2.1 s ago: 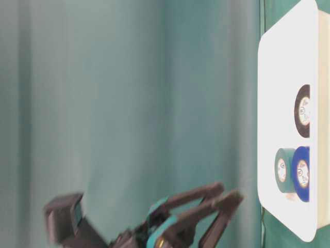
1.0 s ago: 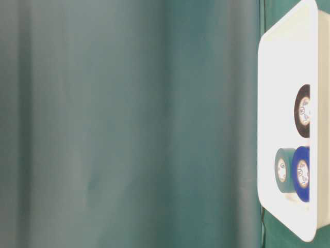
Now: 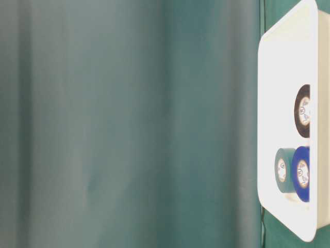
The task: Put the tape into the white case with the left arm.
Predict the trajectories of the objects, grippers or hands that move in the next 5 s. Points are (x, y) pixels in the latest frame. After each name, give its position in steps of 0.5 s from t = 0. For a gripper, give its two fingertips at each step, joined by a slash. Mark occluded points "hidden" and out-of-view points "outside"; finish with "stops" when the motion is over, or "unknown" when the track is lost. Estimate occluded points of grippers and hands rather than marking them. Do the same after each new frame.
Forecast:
robot's left gripper: outside outside outside outside outside outside outside outside outside outside (324, 223)/outside

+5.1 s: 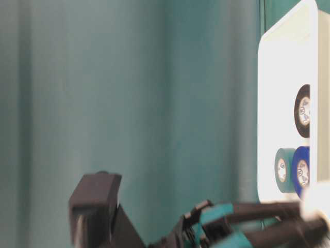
white tape roll: (322, 213) (286, 173) (282, 153) (278, 132) (278, 121) (284, 120) stops
robot's left gripper: (309, 208)/(322, 221) (265, 157)/(272, 159) (248, 124)/(253, 122) (253, 120)/(259, 118) (244, 123)/(267, 116) (234, 150)/(256, 148) (218, 197)/(238, 207) outside outside outside outside

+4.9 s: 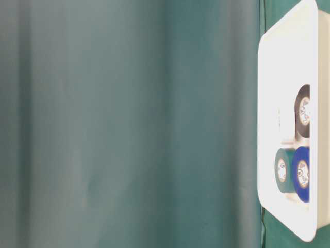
red tape roll: hidden hidden hidden hidden hidden hidden hidden hidden hidden (329, 83) (290, 83)
robot's left gripper: outside outside outside (286, 213)/outside (301, 135)/outside outside outside outside outside outside (289, 79)/(300, 81)

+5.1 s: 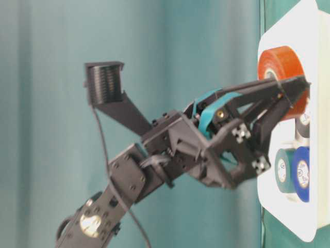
red tape roll: (284, 83) (269, 55) (285, 53) (305, 56) (303, 60) stops
robot's left gripper: (284, 79)/(295, 80) (273, 50)/(282, 49) (270, 49)/(279, 47) (263, 49)/(292, 43) (239, 106)/(267, 115) (225, 185)/(251, 214) outside outside outside outside (293, 231)/outside

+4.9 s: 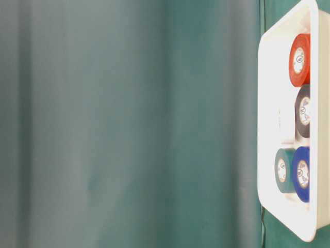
yellow tape roll: hidden hidden hidden hidden hidden hidden hidden (273, 36) (259, 62) (250, 81) (277, 71)
robot's left gripper: outside outside outside outside outside outside outside (265, 21)/(272, 15) (240, 65)/(246, 62) (236, 81)/(242, 78) (227, 86)/(244, 74)

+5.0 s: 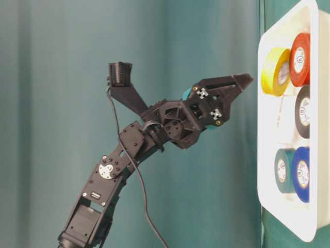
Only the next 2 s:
robot's left gripper: (227, 86)/(245, 74) (213, 102)/(229, 93) (192, 144)/(202, 143) (172, 212)/(173, 227) outside

